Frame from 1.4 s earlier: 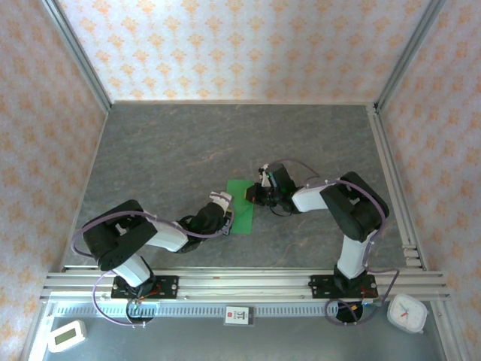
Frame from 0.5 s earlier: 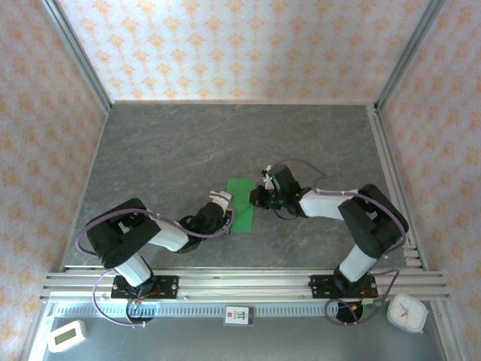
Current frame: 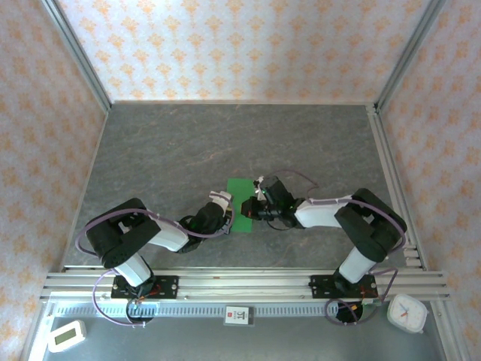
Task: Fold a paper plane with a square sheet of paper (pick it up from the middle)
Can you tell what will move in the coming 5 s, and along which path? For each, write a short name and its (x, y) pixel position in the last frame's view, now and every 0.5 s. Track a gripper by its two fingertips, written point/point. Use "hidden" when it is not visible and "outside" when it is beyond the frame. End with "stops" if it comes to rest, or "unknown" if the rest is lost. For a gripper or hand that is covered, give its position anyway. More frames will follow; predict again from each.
robot's left gripper: (231, 210)/(231, 210) (230, 209)/(230, 209) (231, 202)/(232, 202) (239, 218)/(240, 218) (233, 218)/(234, 218) (221, 225)/(221, 225) (231, 212)/(231, 212) (231, 221)/(232, 221) stops
robot's right gripper: (241, 210)/(241, 210) (240, 210)/(240, 210) (240, 210)/(240, 210) (240, 210)/(240, 210) (240, 210)/(240, 210) (240, 210)/(240, 210) (240, 210)/(240, 210) (240, 210)/(240, 210) (243, 207)/(243, 207) (228, 217)/(228, 217) (236, 209)/(236, 209)

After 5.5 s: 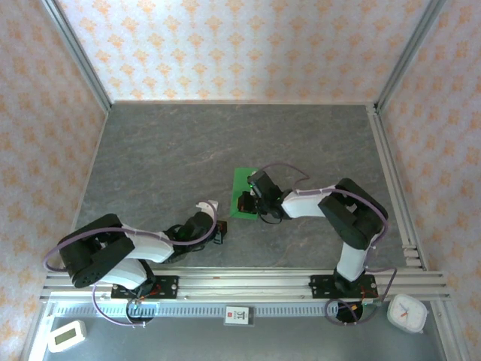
robot's left gripper: (226, 222)/(227, 222) (233, 214)/(233, 214) (234, 214)/(234, 214) (237, 213)/(237, 213) (241, 212)/(241, 212) (243, 212)/(243, 213) (243, 212)/(243, 213) (244, 213)/(244, 213) (241, 215)/(242, 215) (244, 197)/(245, 197) (243, 199)/(243, 200)
robot's right gripper: (240, 205)/(240, 205) (237, 214)/(237, 214) (242, 211)/(242, 211) (247, 206)/(247, 206) (247, 207)/(247, 207) (247, 203)/(247, 203) (252, 197)/(252, 197) (255, 193)/(255, 193) (272, 178)/(272, 178) (279, 197)/(284, 199) (269, 200)/(275, 204)

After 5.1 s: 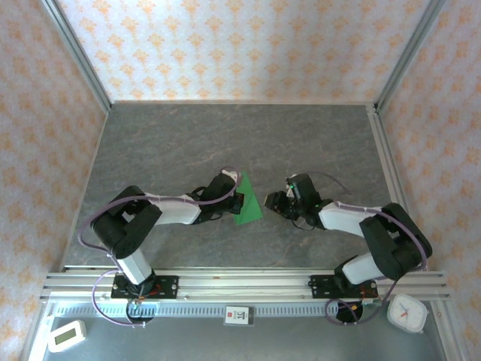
green paper sheet: (241, 198) (241, 198) (240, 197) (241, 197) (242, 198) (257, 181) (273, 170) (263, 199) (254, 202) (251, 204) (244, 206)
robot's left gripper: (242, 199)/(242, 199) (240, 200)/(240, 201) (241, 200)/(241, 200) (240, 201)/(241, 201) (240, 201)/(241, 201) (230, 181)/(231, 181) (217, 184)/(217, 184) (210, 183)/(210, 183) (205, 187)/(205, 187) (216, 185)/(216, 185) (225, 189)/(226, 189)
robot's right gripper: (266, 203)/(273, 206) (253, 205)/(260, 208) (245, 202)/(252, 205) (246, 191)/(253, 195) (247, 194)/(248, 194) (256, 176)/(256, 176) (291, 167)/(291, 167) (234, 199)/(246, 198) (249, 188)/(253, 189) (256, 207)/(256, 207) (250, 205)/(250, 205)

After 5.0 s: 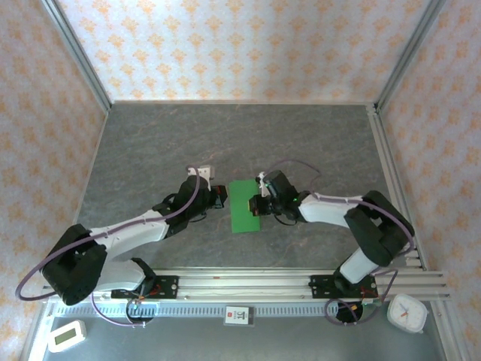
robot's left gripper: (225, 189)/(226, 189) (221, 188)/(235, 186) (212, 198)/(230, 194) (219, 203)/(235, 198) (228, 209)/(245, 205) (230, 208)/(248, 204) (231, 207)/(250, 204) (235, 206)/(253, 202) (236, 207)/(252, 204) (235, 203)/(245, 203) (234, 206)/(244, 206)
robot's right gripper: (250, 205)/(250, 205) (257, 215)/(257, 215) (255, 211)/(255, 211) (254, 217)/(255, 217) stops

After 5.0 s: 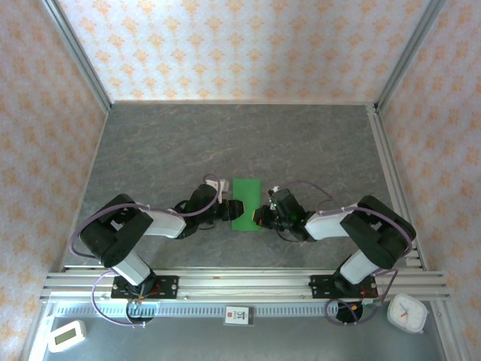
robot's left gripper: (234, 206)/(244, 206) (239, 207)/(243, 207) (242, 206)/(242, 206) (243, 206)/(243, 206) (244, 207)/(244, 207) (244, 208)/(245, 208) (245, 208)/(245, 208) (244, 209)/(244, 208) (227, 195)/(236, 192) (242, 183)/(251, 181) (246, 192)/(255, 191)
robot's right gripper: (254, 216)/(254, 216) (254, 217)/(254, 217) (254, 216)/(254, 216) (251, 209)/(256, 210) (241, 221)/(253, 218) (234, 225)/(250, 220) (242, 224)/(248, 222) (245, 223)/(245, 223) (241, 227)/(241, 227) stops

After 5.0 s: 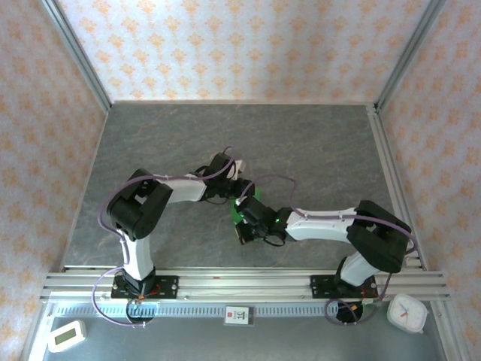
robot's left gripper: (246, 192)/(254, 191) (246, 192)/(254, 192) (247, 192)/(254, 192) (247, 192)/(254, 192) (247, 192)/(254, 192) (247, 192)/(254, 192) (243, 191)/(250, 190) (236, 205)/(236, 205) (242, 209)/(242, 209) stops
robot's right gripper: (240, 230)/(240, 230) (245, 226)/(245, 226) (247, 216)/(247, 216) (249, 219)/(249, 219) stops

